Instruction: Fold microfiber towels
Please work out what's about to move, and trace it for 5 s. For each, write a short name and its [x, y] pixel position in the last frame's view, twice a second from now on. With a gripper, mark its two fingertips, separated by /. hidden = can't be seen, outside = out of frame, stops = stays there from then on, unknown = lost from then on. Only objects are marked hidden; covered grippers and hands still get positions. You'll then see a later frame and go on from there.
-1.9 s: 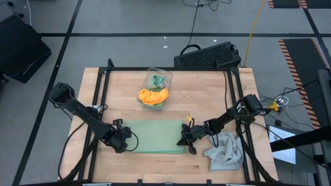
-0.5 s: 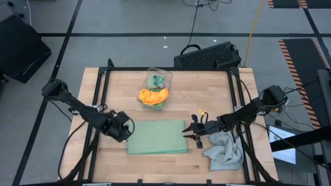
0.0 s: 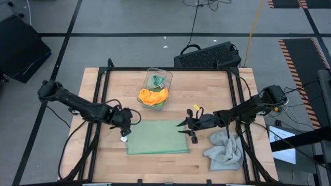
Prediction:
robot's left gripper: [127, 118]/[130, 125] [129, 122]/[130, 126] [130, 125]/[130, 125] [135, 126]/[135, 127] [138, 127]/[138, 127] [142, 128]/[142, 128] [142, 126]/[142, 131] [137, 139]/[139, 148] [129, 143]/[132, 149] [129, 143]/[133, 148] [133, 146]/[134, 147]
robot's right gripper: [177, 131]/[177, 126] [176, 128]/[175, 123] [158, 126]/[158, 121] [143, 125]/[142, 117] [142, 129]/[141, 122] [143, 132]/[141, 127] [143, 129]/[143, 129] stops

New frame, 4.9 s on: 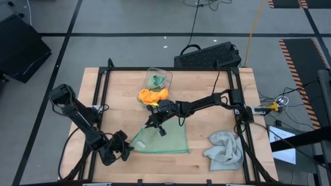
robot's left gripper: [132, 146]/[134, 149] [133, 147]/[133, 147] [134, 145]/[134, 145] [134, 145]/[134, 145] [134, 143]/[134, 143] [134, 142]/[134, 142] [133, 142]/[133, 142] [128, 136]/[128, 136] [132, 137]/[132, 137] [135, 137]/[135, 137] [136, 137]/[136, 137]
robot's right gripper: [143, 127]/[143, 127] [144, 129]/[143, 128] [144, 131]/[143, 129] [147, 127]/[144, 122] [146, 126]/[143, 120] [143, 126]/[141, 121] [140, 125]/[139, 123] [147, 129]/[147, 128] [159, 135]/[159, 135] [161, 136]/[160, 133] [161, 138]/[159, 132]

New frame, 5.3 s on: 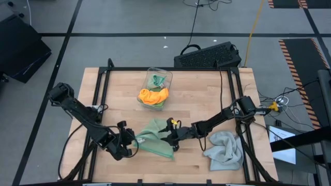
light green microfiber towel: [157, 138] [157, 138] [157, 138] [157, 138] [158, 140] [157, 142] [154, 137] [154, 132] stops
robot's left gripper: [136, 137]/[136, 138] [136, 137]/[136, 137] [136, 137]/[136, 137] [136, 137]/[136, 137] [133, 128]/[133, 128] [137, 134]/[137, 134] [136, 120]/[136, 120] [136, 115]/[136, 115] [138, 119]/[138, 119] [139, 121]/[139, 121] [140, 126]/[140, 127]
robot's right gripper: [160, 138]/[159, 132] [160, 140]/[159, 133] [159, 141]/[158, 133] [157, 136]/[157, 135] [158, 125]/[158, 125] [168, 129]/[168, 129] [170, 128]/[170, 128] [169, 118]/[169, 118] [170, 120]/[170, 120] [167, 120]/[167, 120] [169, 125]/[169, 124]

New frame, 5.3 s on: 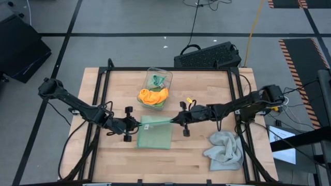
light green microfiber towel: [155, 132] [156, 133] [156, 133] [156, 134] [156, 134] [155, 134] [155, 136] [155, 137] [155, 137] [157, 141] [158, 141]
robot's left gripper: [141, 125]/[141, 125] [140, 125]/[140, 125] [140, 128]/[140, 128] [141, 134]/[141, 135] [139, 134]/[139, 135] [138, 135]/[138, 136] [139, 143]/[139, 145] [143, 142]/[142, 149] [145, 129]/[146, 134] [144, 120]/[146, 128] [144, 123]/[146, 130]
robot's right gripper: [171, 121]/[171, 121] [171, 125]/[171, 125] [169, 134]/[169, 134] [171, 139]/[171, 139] [169, 142]/[169, 142] [171, 149]/[170, 146] [169, 145]/[168, 141] [163, 142]/[163, 138] [163, 145]/[163, 144] [169, 144]/[168, 139] [172, 128]/[173, 122]

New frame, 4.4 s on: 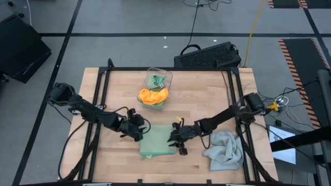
light green microfiber towel: [157, 141] [158, 141] [158, 141] [158, 141] [159, 141] [159, 138] [159, 132] [162, 137] [162, 140] [161, 141] [162, 143]
robot's left gripper: [144, 120]/[146, 127] [145, 123]/[147, 130] [145, 127]/[145, 129] [149, 131]/[149, 134] [149, 126]/[149, 134] [148, 126]/[148, 130] [150, 125]/[150, 126] [152, 137]/[152, 137] [150, 143]/[150, 143] [150, 145]/[150, 145] [153, 147]/[152, 153]
robot's right gripper: [168, 146]/[167, 143] [173, 129]/[174, 123] [169, 130]/[171, 123] [170, 130]/[170, 130] [169, 129]/[169, 129] [168, 125]/[168, 125] [169, 120]/[169, 119] [171, 127]/[171, 127] [172, 136]/[171, 136] [173, 145]/[172, 142] [175, 147]/[174, 143]

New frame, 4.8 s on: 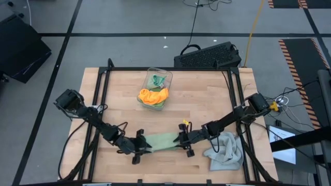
light green microfiber towel: [162, 143] [161, 144] [161, 144] [161, 145] [161, 146] [162, 148] [162, 139] [163, 129] [161, 111] [160, 93] [159, 83]
robot's left gripper: [152, 148]/[151, 152] [156, 143]/[155, 148] [155, 145]/[154, 149] [154, 135]/[155, 142] [153, 138]/[153, 145] [154, 144]/[154, 144] [155, 138]/[155, 138] [156, 129]/[156, 129] [155, 108]/[155, 109] [152, 87]/[152, 87] [152, 77]/[152, 78]
robot's right gripper: [174, 146]/[173, 142] [175, 149]/[173, 143] [169, 149]/[168, 144] [170, 149]/[169, 146] [169, 149]/[168, 144] [168, 137]/[168, 130] [166, 140]/[165, 131] [168, 124]/[167, 114] [175, 106]/[177, 96] [179, 101]/[182, 92] [180, 97]/[184, 88]

